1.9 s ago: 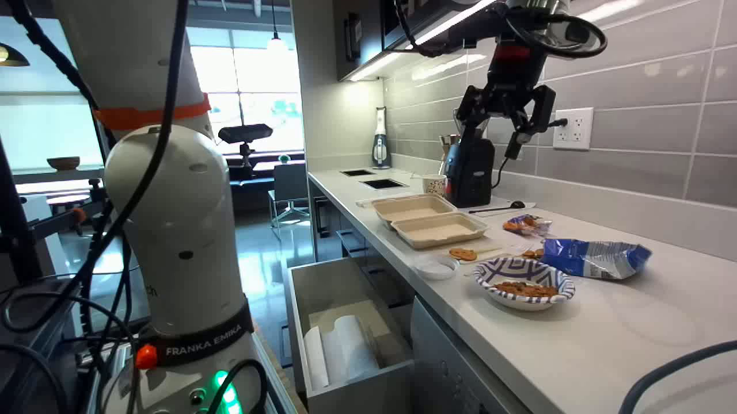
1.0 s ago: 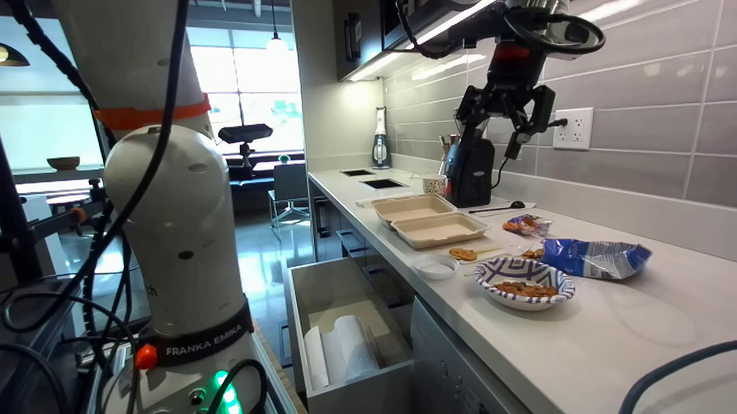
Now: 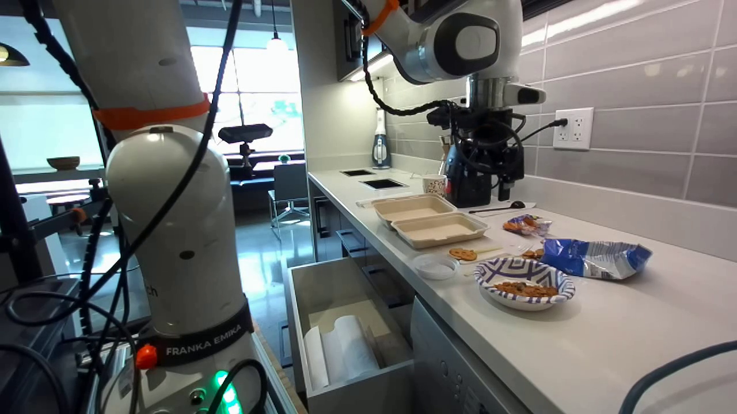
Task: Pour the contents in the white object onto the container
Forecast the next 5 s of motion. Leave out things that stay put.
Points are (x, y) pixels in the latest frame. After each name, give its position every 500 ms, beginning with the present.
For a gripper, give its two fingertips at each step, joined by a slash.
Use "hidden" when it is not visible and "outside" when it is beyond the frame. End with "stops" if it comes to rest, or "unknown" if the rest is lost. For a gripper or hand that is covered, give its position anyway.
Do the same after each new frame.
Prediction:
gripper: (503, 200)/(473, 189) (503, 199)/(472, 188) (495, 211)/(466, 202) (487, 223)/(459, 213) (488, 235)/(460, 224) (486, 244)/(461, 232) (480, 248)/(466, 241) (484, 247)/(468, 240) (482, 250)/(469, 243) stops

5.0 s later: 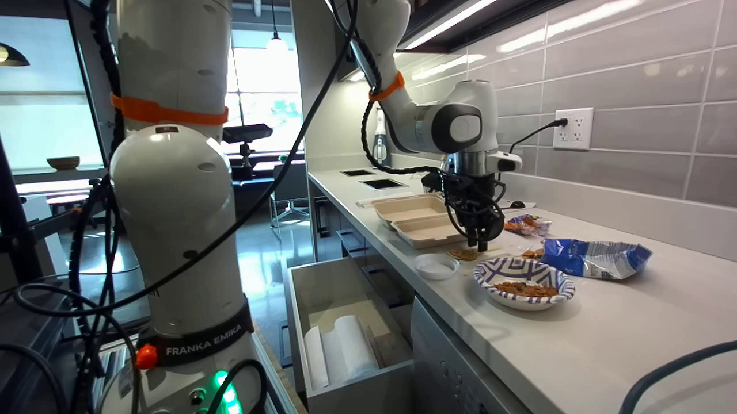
white plastic spoon: (474, 253) (474, 253) (475, 253) (476, 253) (476, 253) (477, 254) (477, 247) (478, 238) (478, 229) (473, 217) (462, 209)
brown pretzels: (463, 254) (463, 254) (463, 254) (464, 254) (464, 254) (465, 255) (466, 247) (467, 239) (468, 229) (462, 217) (452, 209)
gripper: (482, 250)/(473, 246) (483, 251)/(474, 247) (482, 251)/(475, 248) (481, 251)/(476, 249) (482, 252)/(478, 250) (483, 252)/(479, 250) (487, 247)/(483, 245) (487, 242)/(483, 240) (487, 230)/(483, 228) (480, 219)/(475, 218) (469, 209)/(465, 208)

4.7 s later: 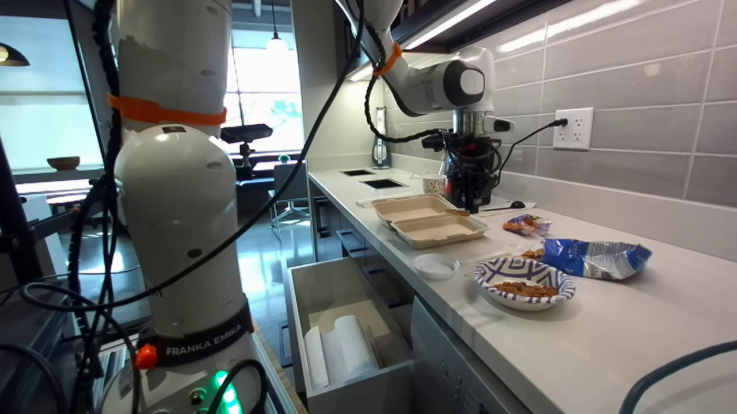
white plastic spoon: (469, 212) (457, 207) (445, 203) (433, 199) (424, 198) (419, 197) (422, 194) (424, 189) (426, 185) (428, 181) (430, 177)
brown pretzels: (458, 212) (447, 207) (436, 203) (425, 199) (415, 198) (410, 197) (414, 197) (416, 192) (418, 188) (420, 184) (421, 182)
gripper: (475, 213)/(470, 212) (465, 206)/(461, 205) (463, 205)/(459, 204) (440, 200)/(437, 199) (424, 197)/(421, 196) (425, 197)/(422, 196) (427, 195)/(424, 194) (430, 186)/(427, 186) (433, 181)/(430, 180) (433, 175)/(430, 174) (430, 169)/(426, 168)

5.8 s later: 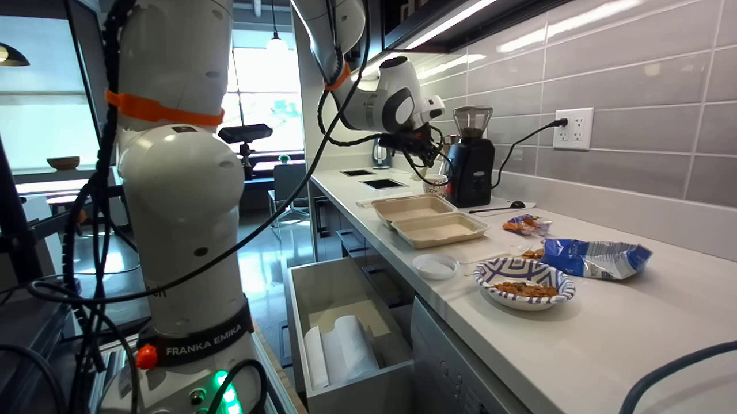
white plastic spoon: (430, 173) (428, 172) (429, 175) (440, 184) (443, 186) (467, 193) (479, 207) (480, 221) (478, 237) (478, 246) (477, 250)
gripper: (431, 165)/(427, 164) (427, 164)/(423, 163) (433, 172)/(430, 171) (443, 184)/(440, 183) (443, 185)/(439, 185) (476, 192)/(472, 191) (490, 206)/(485, 205) (491, 221)/(487, 219) (488, 237)/(484, 235) (488, 245)/(484, 243) (486, 249)/(482, 248)

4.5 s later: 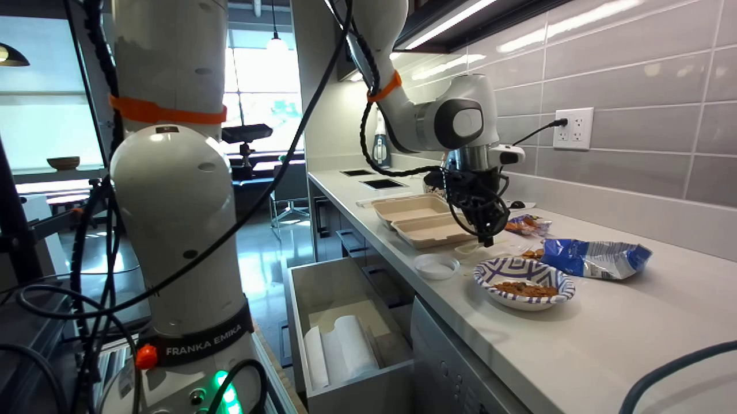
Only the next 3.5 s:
gripper: (488, 245)/(484, 244) (486, 249)/(482, 248) (493, 248)/(476, 242) (508, 240)/(480, 230) (515, 232)/(486, 223) (513, 218)/(484, 210) (504, 204)/(476, 199) (497, 197)/(468, 192)

